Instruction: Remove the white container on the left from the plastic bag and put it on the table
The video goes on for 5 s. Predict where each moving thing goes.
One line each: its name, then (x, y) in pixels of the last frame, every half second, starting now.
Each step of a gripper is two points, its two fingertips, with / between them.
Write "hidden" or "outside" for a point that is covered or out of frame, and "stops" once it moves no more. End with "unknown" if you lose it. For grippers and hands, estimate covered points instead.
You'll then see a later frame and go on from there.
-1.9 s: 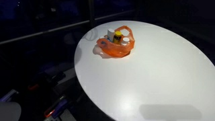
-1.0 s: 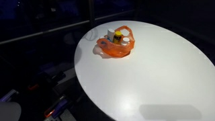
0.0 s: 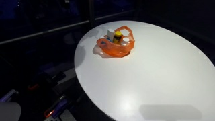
gripper: (67, 9)/(63, 7) (80, 11)/(77, 8) (89, 16)/(89, 10) (94, 19)/(96, 12) (94, 20)/(97, 13) (95, 20)/(97, 14) (103, 24)/(104, 17) (113, 30)/(113, 23) (113, 33)/(113, 25) (111, 35)/(111, 28) (113, 36)/(113, 32)

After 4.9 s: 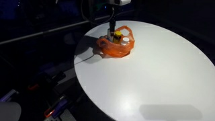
white container with blue logo: (111, 38) (110, 35) (110, 29) (119, 26) (129, 23) (135, 27) (138, 36) (140, 44) (139, 48) (138, 53) (138, 55)
gripper: (112, 36)/(112, 31) (113, 32)/(113, 30) (114, 26)/(114, 23) (121, 19)/(122, 17) (134, 17)/(135, 14) (142, 23)/(144, 20) (146, 35)/(148, 32) (144, 44)/(147, 41) (143, 51)/(145, 48) (141, 54)/(144, 51) (140, 49)/(147, 42)

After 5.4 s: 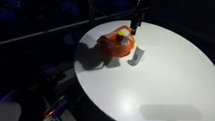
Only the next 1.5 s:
gripper: (133, 35)/(138, 27) (126, 23)/(126, 17) (119, 14)/(114, 10) (106, 5)/(100, 2)

